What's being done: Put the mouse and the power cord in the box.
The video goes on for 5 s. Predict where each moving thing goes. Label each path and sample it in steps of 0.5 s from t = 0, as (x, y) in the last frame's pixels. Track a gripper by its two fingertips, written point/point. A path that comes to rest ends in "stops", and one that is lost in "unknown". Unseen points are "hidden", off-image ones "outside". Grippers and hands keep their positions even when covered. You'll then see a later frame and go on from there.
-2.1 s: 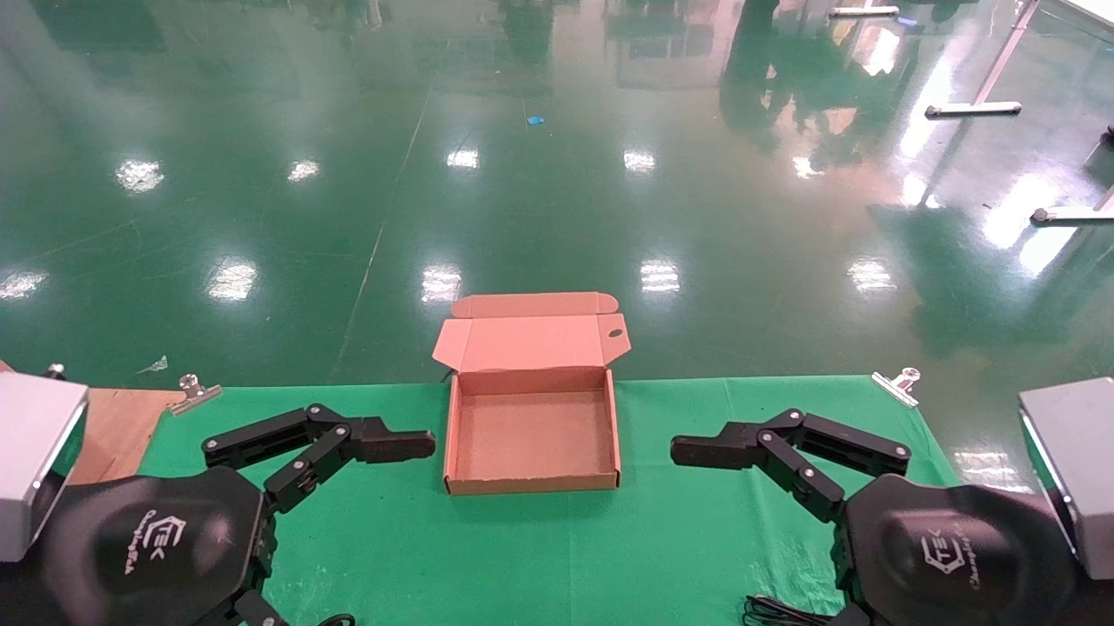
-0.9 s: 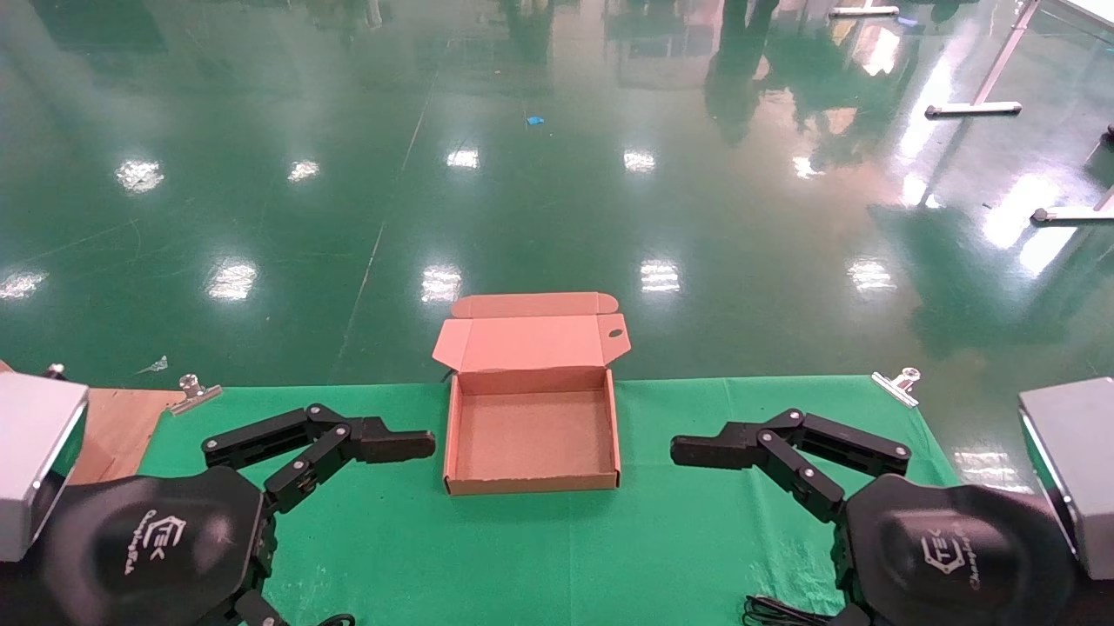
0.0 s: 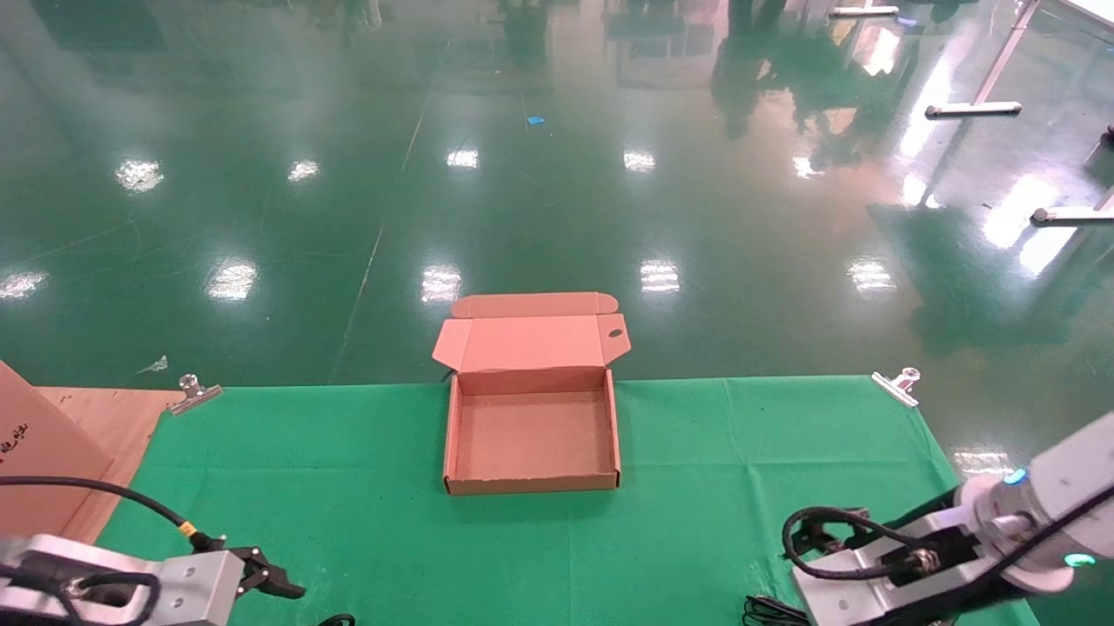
black bundled power cord: (338, 624) (338, 624) (338, 624) (338, 624) (338, 624) (338, 624) hidden hidden (338, 446) (409, 305) (458, 288)
black wired mouse: (794, 621) (794, 621) (794, 621) (794, 621) (794, 621) (794, 621) (795, 623) (801, 579) (745, 426) (646, 296) (630, 287)
robot's left gripper: outside/(305, 596) outside/(286, 602) outside/(289, 617) outside/(282, 613) outside/(283, 616) outside/(283, 624) outside outside/(283, 615) (318, 464)/(326, 446) (379, 291)/(385, 273) (420, 280)/(424, 263)
robot's right gripper: outside/(785, 579) outside/(807, 572) outside/(796, 592) outside/(790, 595) outside/(792, 596) outside/(794, 604) outside/(801, 621) (796, 585)/(792, 578) (738, 400)/(736, 394) (637, 250)/(636, 244) (622, 242)/(620, 236)

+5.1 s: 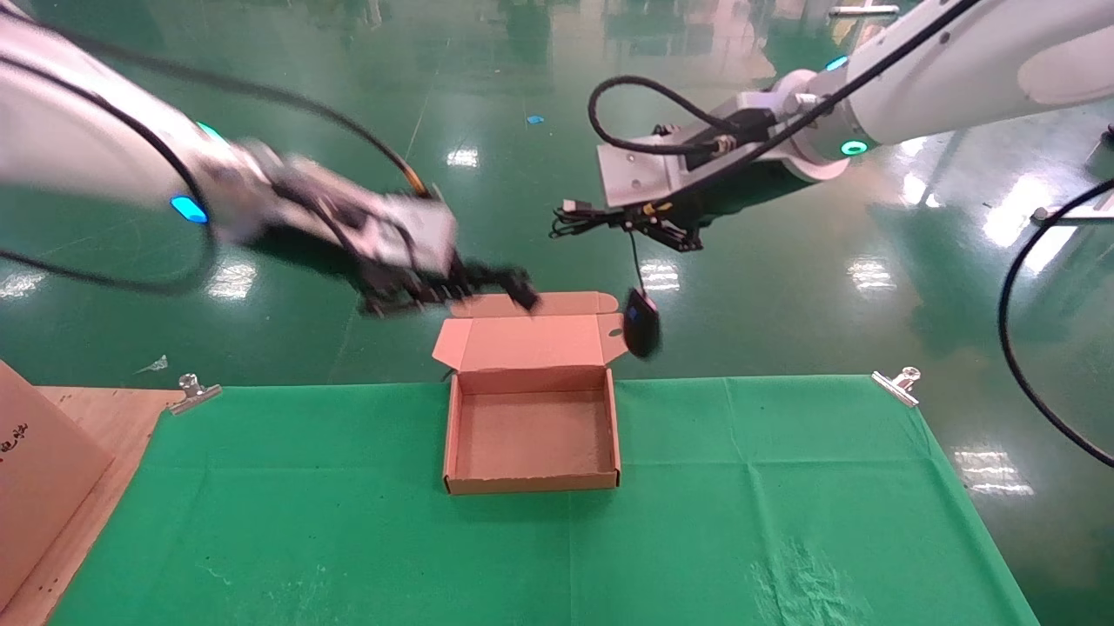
black bundled power cord: (468, 285) (508, 324) (525, 351) (541, 376) (564, 410) stops
black wired mouse: (627, 285) (652, 359) (661, 383) (651, 381) (632, 381) (531, 327) (515, 395) (544, 420) (554, 423) (561, 437) (567, 451)
robot's left gripper: (433, 282)/(437, 266) (489, 305)/(490, 290) (512, 361)/(513, 347) (516, 365)/(517, 345) (498, 341)/(495, 300) (383, 329)/(369, 266) (324, 334)/(299, 268) (321, 333)/(294, 267) (321, 333)/(294, 267) (341, 351)/(313, 286) (395, 399)/(366, 330)
robot's right gripper: (626, 250)/(624, 244) (655, 321)/(654, 315) (676, 358)/(674, 352) (675, 372)/(674, 366) (639, 350)/(637, 344) (540, 309)/(538, 304) (519, 373)/(517, 368) (539, 389)/(538, 384) (543, 392)/(540, 380) (534, 438)/(529, 403) (513, 512)/(520, 443)

